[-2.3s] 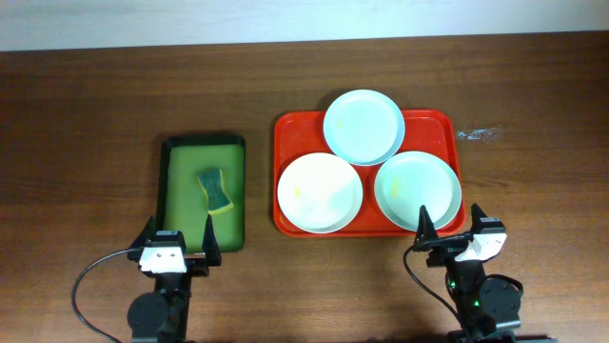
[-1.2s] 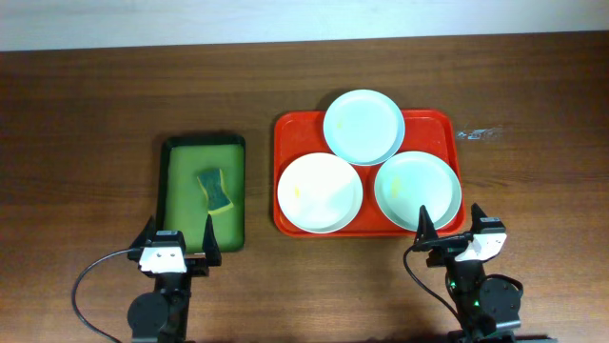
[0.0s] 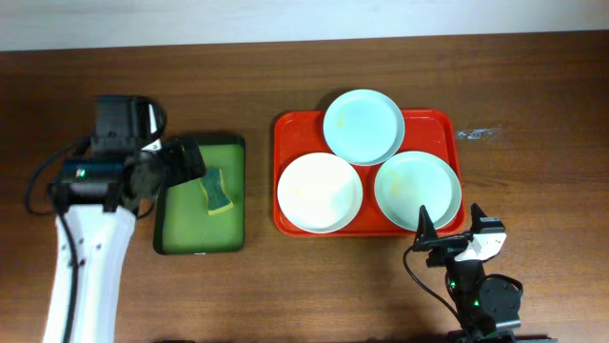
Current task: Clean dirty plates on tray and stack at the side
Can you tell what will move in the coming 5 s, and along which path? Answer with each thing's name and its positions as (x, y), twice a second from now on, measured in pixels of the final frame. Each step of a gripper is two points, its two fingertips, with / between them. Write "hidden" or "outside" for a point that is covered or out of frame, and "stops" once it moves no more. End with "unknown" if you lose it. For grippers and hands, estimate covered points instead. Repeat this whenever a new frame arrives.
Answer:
green and yellow sponge: (215, 191) (213, 192) (212, 194) (210, 195) (210, 198) (210, 201) (201, 178) (214, 169) (308, 179) (330, 186) (330, 188)
robot's left gripper: (145, 174)/(196, 156) (187, 183)/(219, 171) (213, 185)/(213, 185) (200, 207)/(225, 198) (191, 221)/(231, 207) (192, 214)/(232, 200) (200, 176)/(200, 176) (202, 175)/(202, 175) (330, 186)/(330, 186) (310, 192)/(335, 189) (220, 176)/(269, 162)
robot's right gripper: (424, 208)/(472, 206) (424, 208)/(472, 206) (424, 208)/(472, 206) (424, 208)/(472, 206) (424, 208)/(472, 206) (424, 208)/(472, 206) (424, 208)/(472, 206) (424, 208)/(472, 206) (424, 208)/(472, 206) (424, 208)/(472, 206) (399, 218)/(434, 208)

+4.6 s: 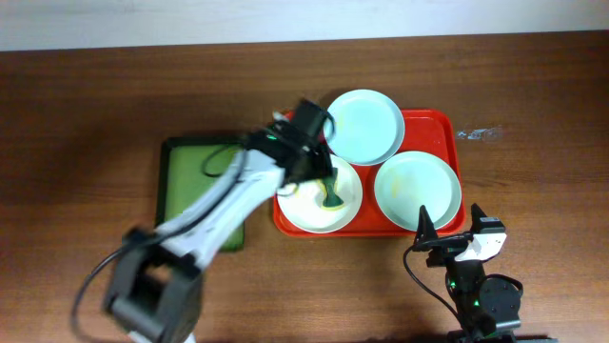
green and yellow sponge: (330, 188) (330, 188) (330, 188) (330, 188) (330, 188) (329, 188) (330, 189) (332, 190) (334, 191) (309, 198) (312, 192)
robot's left gripper: (290, 172)/(325, 164) (218, 177)/(267, 164) (218, 178)/(267, 165) (218, 178)/(267, 165) (224, 181)/(273, 168) (250, 193)/(283, 190) (289, 206)/(315, 207) (309, 189)/(333, 189) (311, 188)/(336, 187) (321, 196)/(321, 196) (318, 185)/(318, 185)
robot's right gripper: (424, 208)/(472, 206) (400, 226)/(424, 203) (391, 178)/(422, 176) (340, 183)/(375, 183) (339, 192)/(361, 187) (352, 195)/(357, 193) (354, 194)/(357, 193) (347, 192)/(351, 191) (349, 196)/(358, 195) (356, 190)/(357, 190) (361, 193)/(361, 193)

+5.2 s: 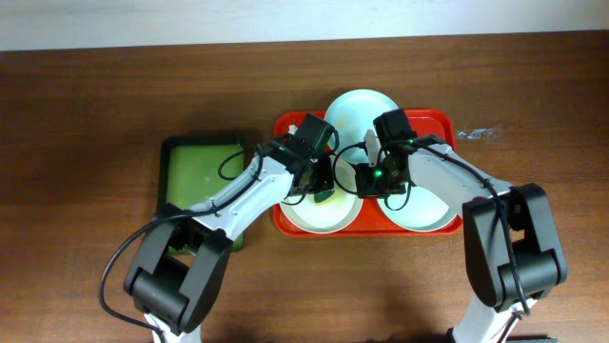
green and yellow sponge: (323, 187) (323, 191) (319, 200) (254, 196) (201, 190) (186, 191) (186, 191) (187, 190) stops
white plate: (321, 192) (320, 192) (319, 192) (335, 184) (360, 160) (426, 139) (521, 124) (524, 159) stops
light blue plate: (364, 127) (364, 127) (364, 127) (364, 127) (364, 127) (364, 127) (364, 127) (364, 127) (361, 127) (346, 129) (318, 136)
robot's left gripper: (319, 181)/(319, 181) (281, 190)/(281, 190) (314, 201)/(314, 201) (275, 181)/(275, 181) (175, 186)/(175, 186) (175, 187)/(175, 187) (175, 184)/(175, 184) (175, 182)/(175, 182) stops
robot's right gripper: (360, 192)/(361, 192) (359, 191)/(359, 191) (359, 191)/(359, 191) (378, 185)/(378, 184) (383, 138)/(383, 138) (380, 136)/(381, 136) (561, 145)/(561, 145) (523, 144)/(537, 155) (400, 127)/(415, 131) (379, 125)/(396, 127) (353, 150)/(353, 150)

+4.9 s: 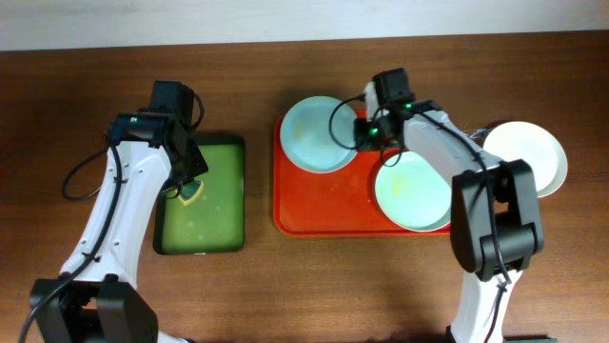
green and yellow sponge: (189, 188) (198, 186) (219, 183) (316, 186) (288, 181) (291, 191) (200, 171) (199, 171) (200, 169) (201, 171) (205, 171)
light blue plate: (321, 134) (315, 146) (321, 167) (323, 185) (314, 181) (316, 184) (348, 148) (365, 121) (521, 143) (525, 159) (525, 159)
pale green plate: (418, 191) (418, 191) (418, 191) (418, 191) (416, 191) (416, 191) (416, 191) (416, 191) (416, 191) (412, 191) (394, 188)
robot's left gripper: (178, 179)/(178, 179) (178, 178)/(178, 178) (210, 173)/(210, 173) (315, 180)/(315, 180) (284, 174)/(284, 174) (279, 189)/(279, 189) (192, 161)/(192, 161) stops
robot's right gripper: (361, 140)/(362, 140) (343, 143)/(358, 142) (360, 175)/(360, 175) (356, 187)/(360, 187) (350, 187)/(353, 187) (356, 186)/(356, 186) (370, 118)/(370, 118) (404, 106)/(404, 106) (565, 167)/(567, 169) (429, 150)/(456, 146) (424, 193)/(450, 188)

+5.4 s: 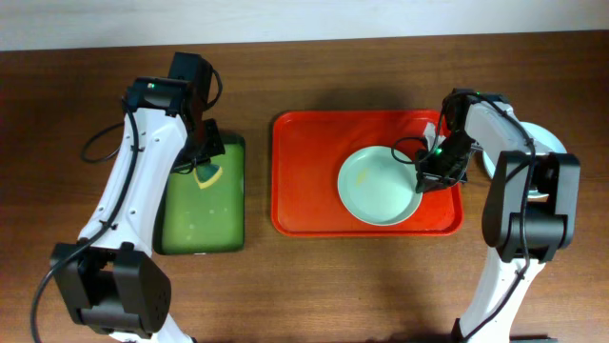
green and yellow sponge: (207, 171) (244, 174) (229, 171) (215, 169) (205, 181) (200, 195) stops
pale green plate: (380, 185) (343, 178) (338, 178) (333, 177) (339, 150) (365, 111) (451, 117) (534, 154) (526, 158) stops
robot's left gripper: (198, 162)/(198, 162) (282, 169)/(282, 169) (314, 180)/(314, 180) (263, 166)/(263, 166) (184, 201)/(215, 189) (178, 190)/(221, 173) stops
robot's right gripper: (418, 192)/(419, 192) (360, 187)/(381, 187) (361, 186)/(361, 186) (354, 188)/(354, 188) (391, 128)/(391, 128) (350, 88)/(350, 88) (483, 111)/(483, 111) (558, 172)/(571, 188) (480, 209)/(522, 235) (463, 223)/(509, 238) (407, 228)/(455, 205)

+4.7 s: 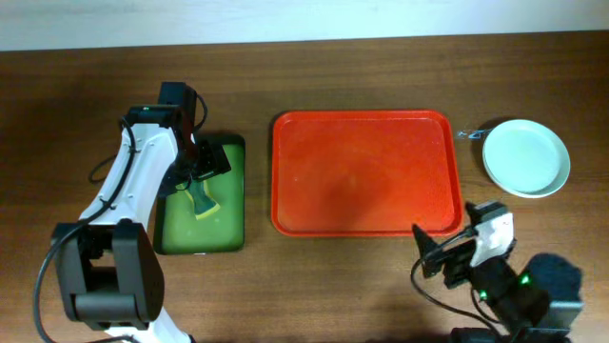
robot's left gripper: (179, 190)/(221, 172) (179, 190)/(221, 172) (179, 190)/(221, 172) (179, 190)/(221, 172) (179, 190)/(221, 172) (164, 156)/(213, 151) (164, 207)/(216, 211) (154, 218)/(206, 217) stops
robot's right gripper: (415, 227)/(463, 206) (413, 222)/(463, 202) (421, 210)/(471, 202) (428, 209)/(478, 205) stops

